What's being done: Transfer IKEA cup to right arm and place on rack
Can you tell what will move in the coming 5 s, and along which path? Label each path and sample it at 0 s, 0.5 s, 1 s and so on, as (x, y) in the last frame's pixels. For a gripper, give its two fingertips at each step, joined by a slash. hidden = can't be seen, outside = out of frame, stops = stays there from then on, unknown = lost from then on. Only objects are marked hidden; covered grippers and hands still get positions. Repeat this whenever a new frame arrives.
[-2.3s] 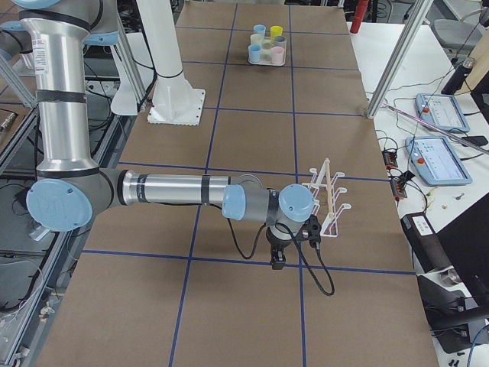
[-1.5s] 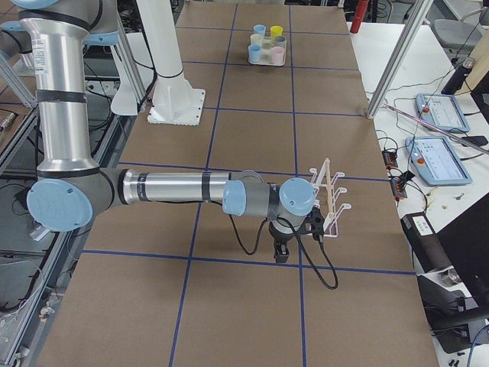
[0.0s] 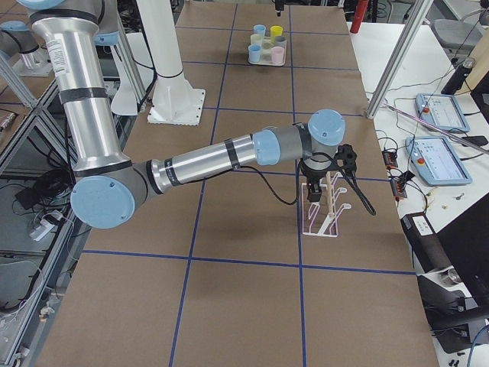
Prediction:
yellow cup: (276, 34) (276, 34) (275, 34) (275, 34) (276, 30) (289, 12) (304, 4) (307, 13) (308, 25) (310, 29) (312, 31)
robot's left gripper: (283, 10)/(279, 15) (280, 18)/(277, 23) (277, 25)/(274, 29) (276, 30)/(275, 31) (276, 28)/(276, 28) (288, 7)/(288, 7) outside (306, 7)/(306, 7) (304, 21)/(304, 21) (305, 36)/(305, 36) (307, 33)/(307, 32)
robot's right gripper: (306, 175)/(310, 200) (310, 158)/(313, 182) (312, 150)/(315, 175) (312, 148)/(315, 172) (313, 143)/(316, 167) (315, 133)/(319, 157) (318, 111)/(319, 132) (312, 86)/(310, 104) (308, 71)/(304, 90) (306, 59)/(300, 79) (306, 44)/(299, 65)

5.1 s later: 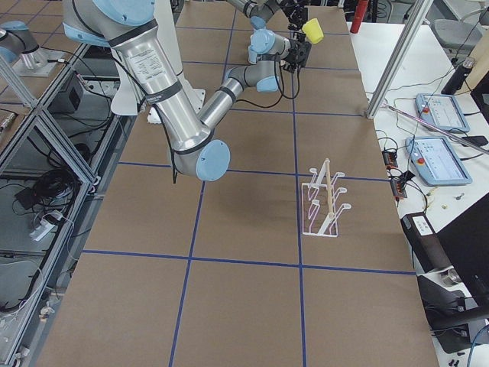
yellow cup: (313, 31) (313, 28) (311, 29) (307, 34) (302, 40) (300, 41) (297, 41) (297, 40) (303, 42) (317, 48) (328, 85)
robot's left gripper: (307, 31)/(308, 31) (305, 32)/(306, 32) (304, 33)/(304, 32) (299, 38)/(299, 38) (294, 43)/(294, 42) (290, 45)/(290, 45) (288, 45)/(289, 45) (284, 50)/(290, 42) (279, 53)/(293, 35) (281, 51)/(294, 33) (288, 47)/(300, 27)
robot's right gripper: (305, 42)/(299, 63) (305, 32)/(298, 54) (306, 29)/(299, 51) (306, 30)/(300, 52) (306, 30)/(300, 52) (306, 30)/(299, 52) (306, 31)/(300, 52) (306, 34)/(302, 50) (309, 33)/(304, 48) (327, 40)/(321, 56) (349, 68)/(344, 85)

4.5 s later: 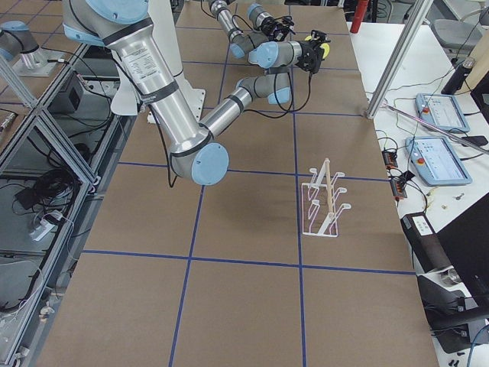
yellow cup: (318, 48) (328, 86) (338, 123) (331, 150) (323, 175) (316, 186) (316, 187) (317, 188) (319, 190) (318, 193) (318, 196)
robot's left gripper: (281, 51)/(294, 33) (288, 47)/(300, 27) (290, 49)/(299, 29) (290, 49)/(299, 30) (285, 46)/(291, 31) (287, 28)/(290, 17) (290, 16)/(290, 10) stops
robot's right gripper: (327, 40)/(322, 56) (349, 69)/(344, 86) (349, 114)/(347, 131) (341, 148)/(343, 165) (334, 171)/(337, 187) (327, 177)/(331, 193) (327, 175)/(331, 188) (329, 179)/(334, 192) (330, 180)/(334, 193) (332, 182)/(337, 196) (331, 184)/(335, 198)

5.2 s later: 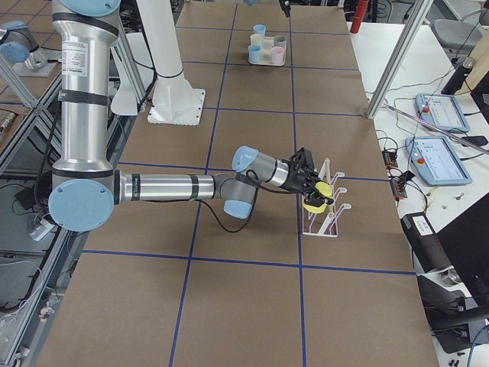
yellow cup: (318, 197) (316, 199) (315, 201) (314, 201) (315, 199) (317, 196) (319, 196) (318, 200) (316, 205) (313, 210) (313, 212)
robot's right gripper: (329, 187)/(333, 201) (328, 188)/(331, 202) (325, 189)/(328, 203) (324, 191)/(327, 205) (325, 188)/(328, 202) (326, 186)/(329, 200) (328, 185)/(332, 199) (331, 188)/(334, 202) (330, 189)/(333, 205) (327, 185)/(332, 205) (321, 168)/(327, 188)

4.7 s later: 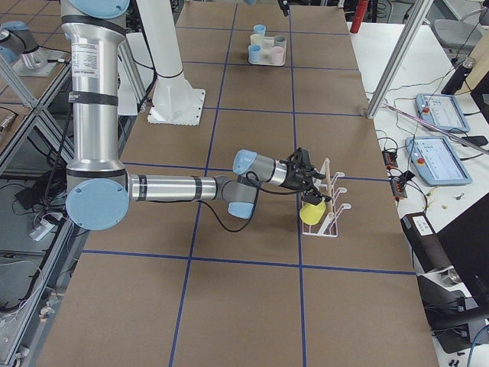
grey cup: (280, 44) (280, 44) (280, 44) (280, 44) (280, 44) (280, 44) (280, 44) (280, 44) (279, 44) (280, 38) (292, 23)
robot's left gripper: (287, 16)/(288, 10) (290, 6)/(289, 4) (289, 6)/(286, 10) (286, 13)/(282, 19) (286, 24)/(282, 32) (283, 31)/(279, 38) (281, 34)/(278, 39) (281, 35)/(278, 40) (280, 36)/(278, 40) (280, 36)/(279, 37) (290, 12)/(289, 13)
robot's right gripper: (326, 180)/(331, 200) (318, 159)/(324, 180) (312, 127)/(316, 149) (314, 103)/(317, 125) (312, 86)/(313, 107) (310, 81)/(312, 102) stops

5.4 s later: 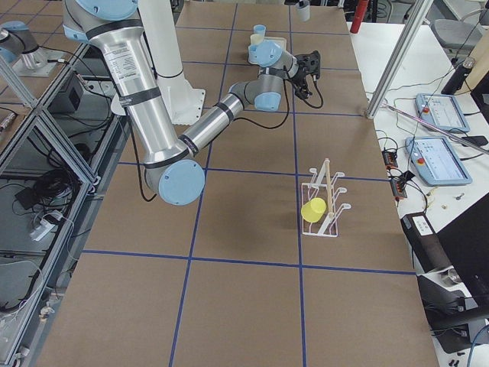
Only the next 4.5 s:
grey cup: (303, 11) (309, 16) (309, 16) (309, 15) (305, 18) (300, 22) (297, 28) (295, 31) stops
robot's left gripper: (301, 5)/(301, 5) (306, 11)/(307, 11) (304, 17)/(304, 17) (304, 19)/(304, 19) (300, 17)/(300, 16) (292, 27)/(293, 27) (288, 33)/(288, 33) (286, 35)/(286, 34) (284, 38)/(284, 38) (284, 39)/(284, 38)
robot's right gripper: (311, 72)/(311, 94) (310, 58)/(307, 81) (305, 39)/(301, 62) (304, 27)/(298, 50) (304, 22)/(298, 45) stops

